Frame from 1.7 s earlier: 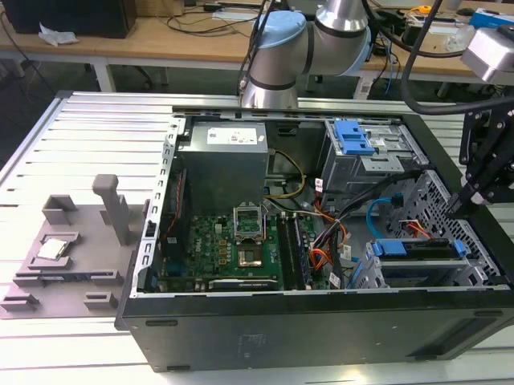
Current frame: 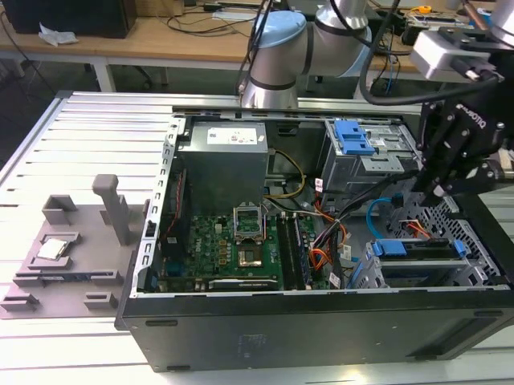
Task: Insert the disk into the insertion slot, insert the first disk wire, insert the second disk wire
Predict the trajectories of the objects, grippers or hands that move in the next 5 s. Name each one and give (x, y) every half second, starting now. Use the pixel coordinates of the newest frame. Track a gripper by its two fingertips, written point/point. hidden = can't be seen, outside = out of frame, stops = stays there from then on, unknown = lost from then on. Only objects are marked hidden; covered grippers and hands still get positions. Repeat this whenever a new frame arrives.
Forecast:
blue SATA data cable: (376, 217) (376, 217) (376, 217) (376, 217) (376, 217) (377, 218) (378, 219) (378, 220) (379, 222) (381, 225) (383, 228)
gripper: (425, 183)/(433, 194) (412, 182)/(420, 194) (405, 185)/(413, 196) (403, 187)/(412, 198) (401, 188)/(411, 199) (405, 192)/(408, 196) (405, 192)/(408, 196) (407, 195)/(410, 199) (414, 209)/(418, 213) (419, 218)/(422, 222) (420, 220)/(424, 224)

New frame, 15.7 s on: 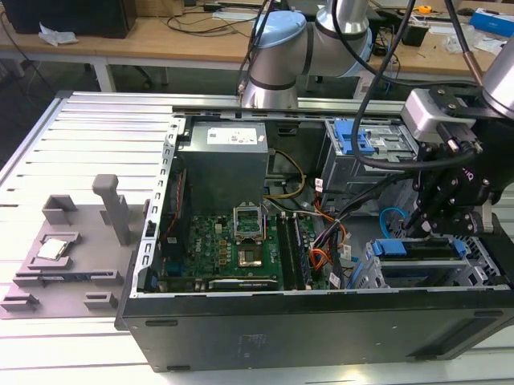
gripper: (422, 218)/(423, 222) (422, 220)/(424, 224) (426, 220)/(428, 224) (429, 222)/(431, 226) (429, 224)/(431, 228) (430, 224)/(432, 228) stops

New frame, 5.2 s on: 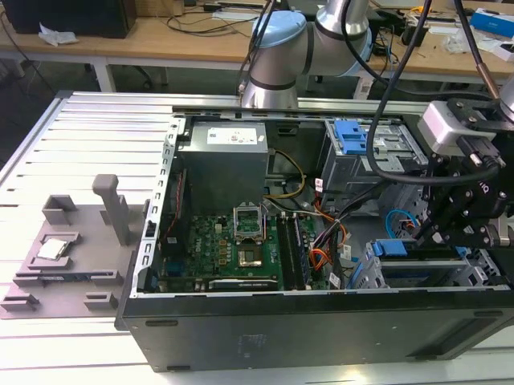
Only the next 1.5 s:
gripper: (430, 228)/(433, 232) (431, 223)/(436, 232) (435, 217)/(440, 225) (447, 207)/(447, 208)

